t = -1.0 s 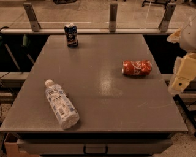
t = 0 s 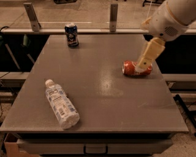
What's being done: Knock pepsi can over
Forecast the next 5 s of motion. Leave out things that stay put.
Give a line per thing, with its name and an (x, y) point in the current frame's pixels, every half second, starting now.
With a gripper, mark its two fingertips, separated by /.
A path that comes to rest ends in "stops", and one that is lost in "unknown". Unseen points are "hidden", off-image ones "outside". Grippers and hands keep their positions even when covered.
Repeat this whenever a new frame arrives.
blue Pepsi can: (71, 36) (71, 36) (71, 36) (71, 36) (71, 36) (71, 36) (72, 35) (73, 34) (77, 32) (83, 32) (86, 36)
robot gripper with yellow fingers: (139, 70)/(141, 27) (121, 63)/(127, 24) (104, 56)/(113, 21) (89, 51)/(100, 20) (79, 48)/(88, 24) (69, 45)/(76, 29) (66, 41)/(71, 31) (66, 37)/(69, 32) (70, 36)/(72, 31) (76, 37)/(78, 32) (80, 42)/(81, 36)

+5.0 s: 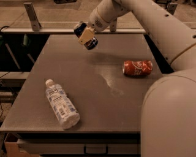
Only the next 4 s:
blue Pepsi can: (86, 36) (85, 47) (84, 52) (83, 55) (80, 57) (81, 54) (81, 47) (81, 51) (81, 52)
robot gripper with yellow fingers: (80, 42)/(81, 36) (81, 55)/(83, 47) (82, 60)/(83, 52) (82, 63)/(82, 52) (82, 66)/(80, 49) (84, 65)/(82, 43) (87, 63)/(85, 36) (89, 62)/(87, 35) (93, 59)/(92, 31)

